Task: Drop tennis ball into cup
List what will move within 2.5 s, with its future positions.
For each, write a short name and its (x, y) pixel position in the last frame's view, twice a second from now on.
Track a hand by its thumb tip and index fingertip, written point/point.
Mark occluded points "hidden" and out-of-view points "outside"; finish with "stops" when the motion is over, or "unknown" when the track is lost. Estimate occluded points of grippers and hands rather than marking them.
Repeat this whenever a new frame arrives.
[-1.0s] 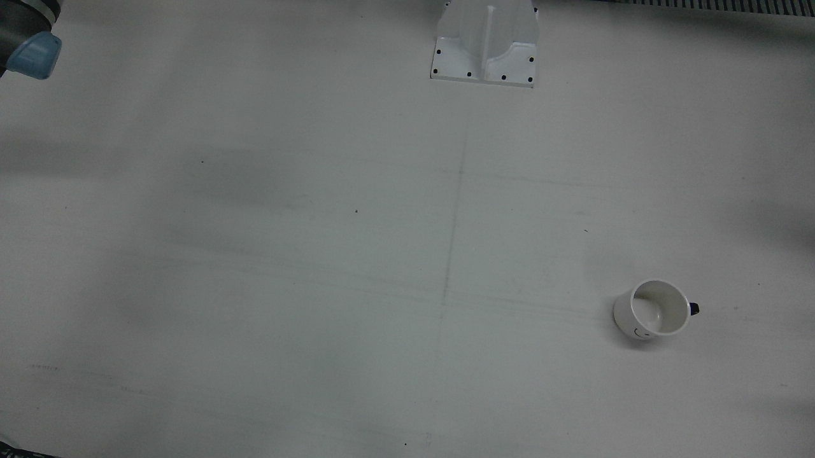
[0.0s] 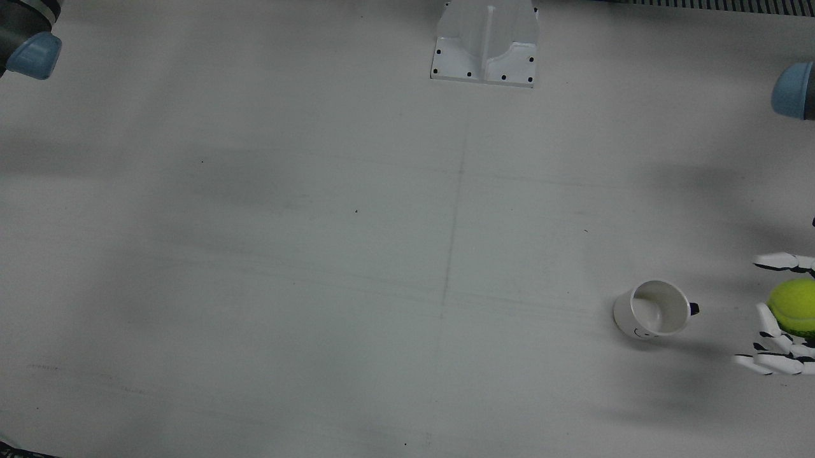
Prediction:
yellow-green tennis ball: (797, 307) (736, 305) (675, 304) (655, 307) (653, 311) (651, 314)
five-fingered robot hand: (755, 261)/(760, 305) (710, 266)/(701, 320) (666, 272)/(642, 335) outside outside outside

